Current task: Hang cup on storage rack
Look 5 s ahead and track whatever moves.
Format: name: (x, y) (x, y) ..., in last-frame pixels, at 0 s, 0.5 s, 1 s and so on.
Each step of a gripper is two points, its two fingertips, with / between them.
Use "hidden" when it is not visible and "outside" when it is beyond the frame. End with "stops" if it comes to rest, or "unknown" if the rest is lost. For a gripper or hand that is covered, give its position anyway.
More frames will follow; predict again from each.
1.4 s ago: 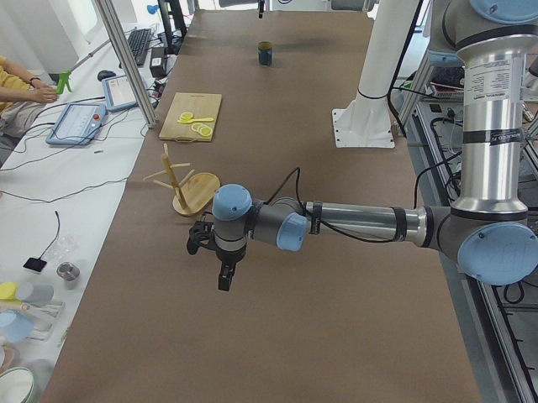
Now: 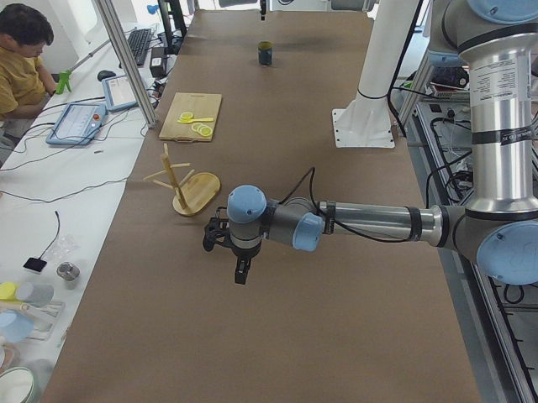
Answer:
dark blue cup with yellow inside: (265, 53) (265, 53) (265, 53) (265, 53) (265, 53) (265, 53) (263, 57) (261, 64) (258, 72) (263, 88) (269, 106)
robot's left gripper: (242, 278)/(249, 251) (240, 271)/(247, 244) (237, 268)/(245, 242) (236, 269)/(244, 242) (236, 269)/(243, 242) (232, 266)/(241, 239) (231, 265)/(240, 239) (230, 263)/(239, 237) (227, 260)/(237, 234) (222, 242)/(236, 219) (229, 201)/(247, 184)
robot's right gripper: (263, 20)/(262, 13) (262, 19)/(261, 13) (260, 19)/(259, 13) (259, 22)/(258, 18) (257, 38)/(255, 33) (261, 46)/(259, 41) (263, 49)/(261, 45) (261, 48)/(261, 48) (255, 64)/(254, 64) (261, 93)/(261, 92) (266, 108)/(266, 108)

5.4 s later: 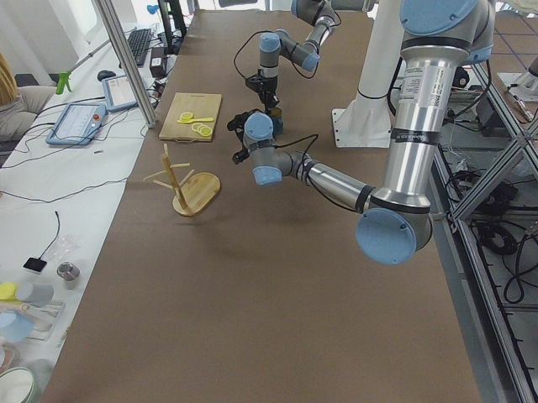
dark blue cup with yellow inside: (274, 122) (273, 123) (272, 124) (272, 124) (272, 124) (269, 120) (266, 116) (238, 117) (202, 119) (180, 121) (167, 123)
robot's left gripper: (241, 160)/(260, 148) (262, 137)/(279, 127) (277, 132)/(293, 124) (275, 135)/(291, 128) (270, 138)/(285, 131) (270, 140)/(281, 135) (273, 136)/(276, 134) (255, 118)/(257, 114) (220, 115)/(219, 110) (193, 116)/(190, 112) (181, 113)/(177, 109)
robot's right gripper: (268, 114)/(267, 114) (267, 112)/(262, 109) (257, 73)/(248, 68) (255, 61)/(247, 56) (255, 60)/(246, 55) (255, 60)/(246, 55) (254, 55)/(246, 50) (259, 34)/(254, 27) (262, 23)/(259, 16) stops

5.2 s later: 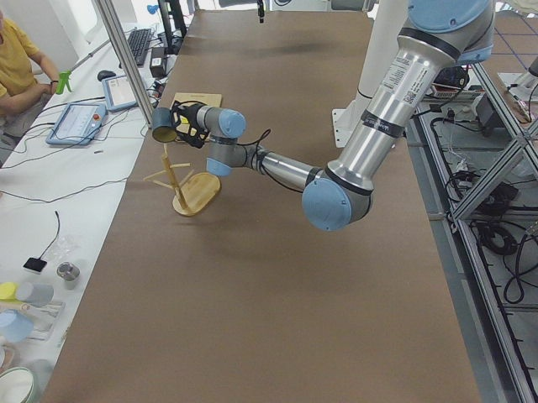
dark blue cup with yellow inside: (163, 124) (163, 132) (163, 140) (166, 143) (168, 142) (171, 141) (170, 144) (167, 148) (169, 150) stops
robot's left gripper: (178, 112)/(174, 109) (174, 112)/(169, 111) (177, 125)/(172, 124) (179, 129)/(175, 128) (185, 127)/(181, 125) (188, 126)/(183, 125) (181, 132)/(176, 131) (180, 135)/(175, 133) (184, 137)/(172, 133) (193, 142)/(170, 133) (211, 185)/(194, 165)

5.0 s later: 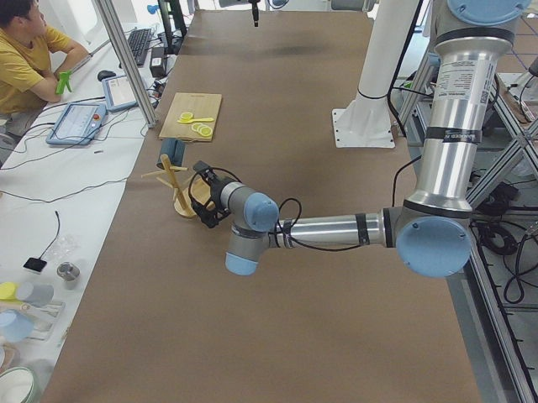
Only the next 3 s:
robot's left gripper: (212, 189)/(196, 168) (206, 240)/(207, 210) (177, 275)/(189, 246) (197, 287)/(207, 259) (230, 279)/(233, 250) (236, 274)/(241, 246) (233, 271)/(238, 243)

